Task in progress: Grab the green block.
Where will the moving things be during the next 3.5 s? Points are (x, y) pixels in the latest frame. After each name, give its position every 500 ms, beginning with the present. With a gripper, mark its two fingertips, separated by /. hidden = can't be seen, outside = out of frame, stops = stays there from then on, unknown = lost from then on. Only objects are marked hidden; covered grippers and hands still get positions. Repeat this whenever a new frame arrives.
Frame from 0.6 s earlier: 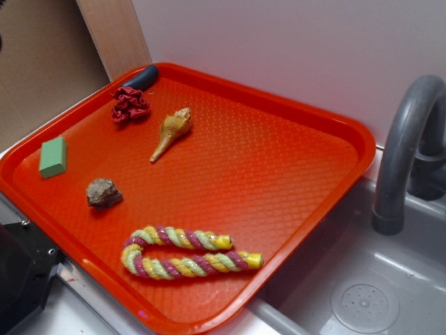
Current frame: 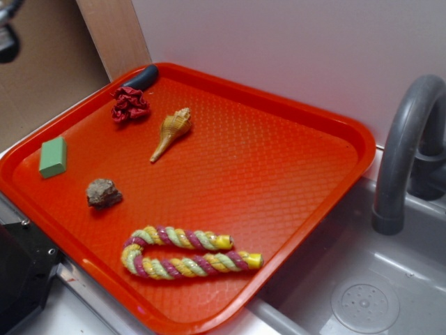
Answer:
green block: (53, 157) (53, 157) (53, 157) (53, 157) (53, 156) (54, 158) (70, 153) (109, 117)
robot's right gripper: outside/(10, 50) (26, 53)/(77, 49) (15, 105)/(65, 104) (26, 127)/(72, 129) (25, 161)/(67, 164) (47, 170)/(75, 172) (54, 156)/(83, 168) (99, 124)/(128, 140)

